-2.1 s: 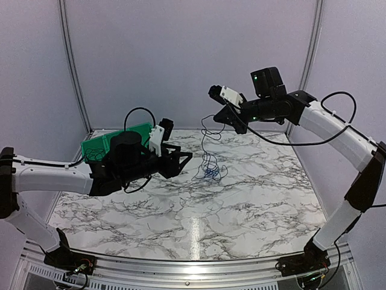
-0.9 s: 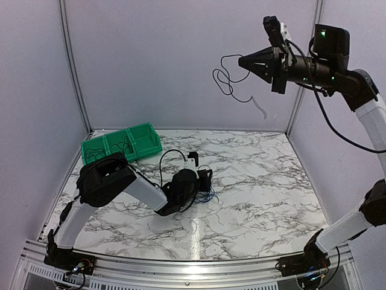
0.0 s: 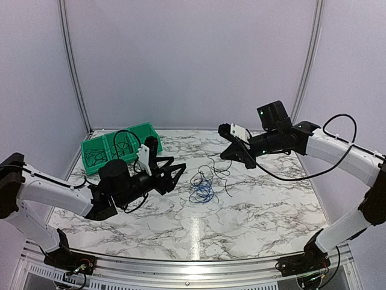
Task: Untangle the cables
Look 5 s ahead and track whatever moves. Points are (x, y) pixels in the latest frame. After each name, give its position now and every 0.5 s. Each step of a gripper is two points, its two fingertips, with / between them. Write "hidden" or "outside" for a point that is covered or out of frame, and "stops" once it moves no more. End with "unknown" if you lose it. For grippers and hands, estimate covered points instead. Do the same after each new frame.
thin black cable: (220, 173) (214, 189) (211, 186) (198, 179) (165, 166) (132, 152) (121, 148) stops
robot's left gripper: (174, 160)/(186, 167) (187, 174)/(194, 185) (201, 181)/(201, 182) (174, 153)/(174, 153) (112, 125)/(112, 125) (105, 125)/(106, 125) (107, 133)/(107, 133) (114, 138)/(114, 138) (110, 143)/(118, 142) (107, 123)/(118, 120) (121, 122)/(142, 122)
robot's right gripper: (221, 157)/(221, 157) (213, 178)/(213, 178) (213, 180)/(213, 180) (222, 181)/(222, 172) (223, 179)/(223, 171) (223, 180)/(223, 171) (222, 183)/(223, 175) (222, 184)/(223, 176) (222, 185)/(222, 177) (221, 186)/(222, 179) (217, 161)/(219, 156)

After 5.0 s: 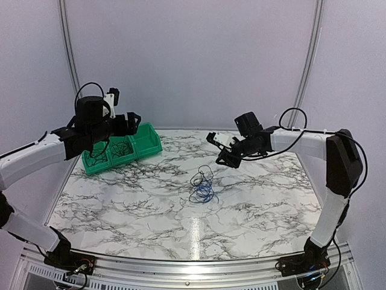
thin black cable: (202, 177) (202, 177) (204, 176) (208, 165) (211, 152) (214, 143) (227, 112) (230, 111) (225, 145) (223, 154) (220, 154)
thin blue cable: (204, 192) (204, 192) (204, 192) (208, 189) (212, 187) (211, 187) (211, 188) stops
robot's left gripper: (119, 120)/(141, 119) (123, 126)/(147, 130) (137, 134)/(151, 138) (152, 138)/(163, 144) (183, 149)/(195, 158) (208, 159)/(216, 164) (214, 175)/(218, 177) (198, 170)/(208, 174) (183, 160)/(195, 165) (205, 160)/(215, 162) (217, 167)/(222, 167)
robot's right gripper: (217, 162)/(220, 157) (210, 167)/(213, 162) (209, 169)/(210, 168) (209, 135)/(210, 135) (206, 124)/(206, 124) (209, 114)/(209, 114) (240, 49)/(240, 49) (232, 86)/(233, 86) (225, 121)/(225, 121) (220, 130)/(220, 129) (217, 132)/(217, 132)

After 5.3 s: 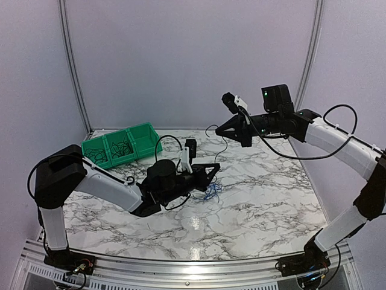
thin black cable: (217, 154) (203, 167) (194, 166) (183, 164) (152, 137) (121, 141) (120, 147) stops
robot's left gripper: (219, 167)/(219, 167) (201, 162)/(201, 162) (191, 157)/(191, 157) (174, 158)/(175, 158) (142, 133)/(143, 133) (110, 131)/(111, 131) (114, 131)/(115, 131) (120, 136)/(120, 136) (126, 137)/(126, 137) (122, 144)/(123, 144) (105, 130)/(126, 128)
robot's right gripper: (216, 132)/(216, 132) (212, 157)/(213, 157) (210, 169)/(211, 166) (214, 160)/(214, 153) (217, 164)/(219, 156) (214, 166)/(216, 157) (214, 167)/(215, 158) (212, 172)/(213, 162) (211, 176)/(213, 166) stops

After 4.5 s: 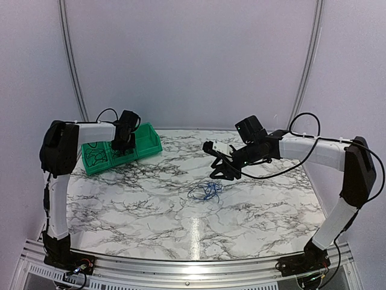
thin blue cable: (210, 190) (210, 190) (210, 190) (210, 190) (210, 190) (210, 190) (210, 190) (210, 190) (210, 190) (210, 184) (209, 165)
thin blue cable: (202, 193) (202, 193) (202, 193) (202, 193) (202, 193) (202, 193) (202, 193) (202, 193) (202, 193) (202, 192) (201, 184)
robot's left gripper: (122, 144)/(123, 144) (105, 130)/(126, 128) (118, 122)/(139, 125) (151, 126)/(168, 133) (160, 136)/(178, 144) (140, 133)/(162, 136) (161, 147)/(171, 151) (163, 149)/(180, 156) (167, 151)/(183, 162) (169, 155)/(184, 166) (170, 156)/(186, 167)
robot's right gripper: (211, 177)/(212, 167) (211, 177)/(212, 167) (212, 176)/(213, 167) (223, 166)/(226, 158) (232, 147)/(244, 129) (216, 176)/(218, 169) (219, 187)/(219, 181) (217, 188)/(218, 183) (216, 187)/(217, 183) (216, 183)/(216, 183) (214, 153)/(214, 153)

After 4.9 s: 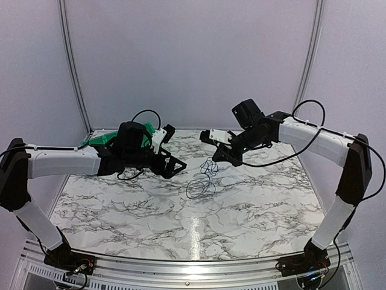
thin blue cable: (209, 167) (208, 158) (208, 152) (209, 154) (215, 128) (220, 121) (218, 146) (213, 165) (211, 166) (209, 164) (205, 161)
thin blue cable: (201, 187) (200, 178) (200, 172) (203, 174) hidden (192, 175) stops
robot's left gripper: (170, 156)/(186, 167) (150, 145)/(172, 152) (178, 149)/(195, 163) (193, 149)/(211, 156) (197, 153)/(214, 155) (184, 170)/(202, 173) (181, 156)/(199, 163) (195, 144)/(211, 156) (205, 152)/(214, 162) (210, 154)/(211, 155) (203, 144)/(204, 145)
robot's right gripper: (213, 160)/(213, 160) (216, 144)/(216, 144) (216, 142)/(216, 142) (215, 146)/(215, 146) (221, 129)/(221, 129) (233, 106)/(233, 106) (226, 143)/(226, 143) (219, 155)/(219, 155) (218, 156)/(218, 156) (218, 158)/(218, 155) (219, 164)/(220, 156)

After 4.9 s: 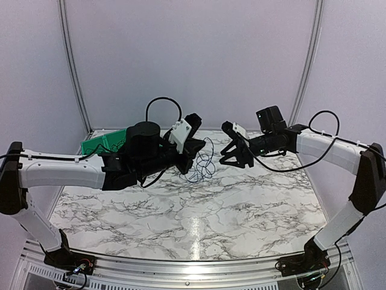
thin blue cable: (206, 161) (204, 161) (206, 163) (206, 159) (198, 147) (191, 148) (197, 163) (202, 175) (200, 176) (200, 176) (201, 181)
robot's left gripper: (204, 144)/(204, 144) (203, 146)/(203, 146) (204, 147)/(204, 147) (204, 147)/(204, 147) (172, 122)/(172, 122) (156, 130)/(157, 131) (144, 150)/(159, 162) (181, 159)/(193, 167) (197, 160)/(206, 165) (176, 150)/(183, 151) (153, 152)/(161, 153)
robot's right gripper: (220, 162)/(221, 154) (216, 170)/(216, 163) (215, 168)/(214, 163) (211, 168)/(211, 168) (221, 156)/(221, 156) (221, 156)/(221, 156) (225, 154)/(225, 154) (210, 166)/(210, 166) (208, 166)/(208, 166) (210, 166)/(210, 166) (216, 163)/(216, 163)

